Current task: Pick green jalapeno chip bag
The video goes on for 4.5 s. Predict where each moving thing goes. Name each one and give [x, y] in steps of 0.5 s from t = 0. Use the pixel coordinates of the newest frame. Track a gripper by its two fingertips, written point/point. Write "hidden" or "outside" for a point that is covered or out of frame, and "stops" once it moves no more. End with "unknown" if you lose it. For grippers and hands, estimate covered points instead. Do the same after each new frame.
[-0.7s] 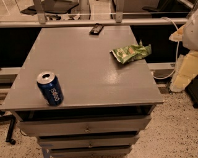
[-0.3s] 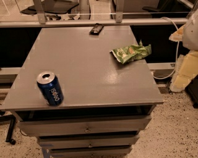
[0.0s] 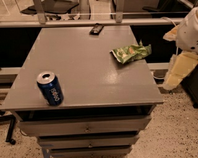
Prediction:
green jalapeno chip bag: [131, 53] [131, 53] [131, 53] [131, 53] [131, 53] [131, 52] [132, 51] [132, 49] [132, 47] [128, 43]
robot gripper: [166, 88]/[164, 37] [147, 76]/[147, 31] [131, 65]/[135, 25] [127, 61]/[134, 27] [126, 60]/[136, 30] [127, 59]/[135, 35] [128, 56]/[133, 38] [129, 52]/[131, 41] [130, 48]/[129, 44] [128, 43]/[127, 38]

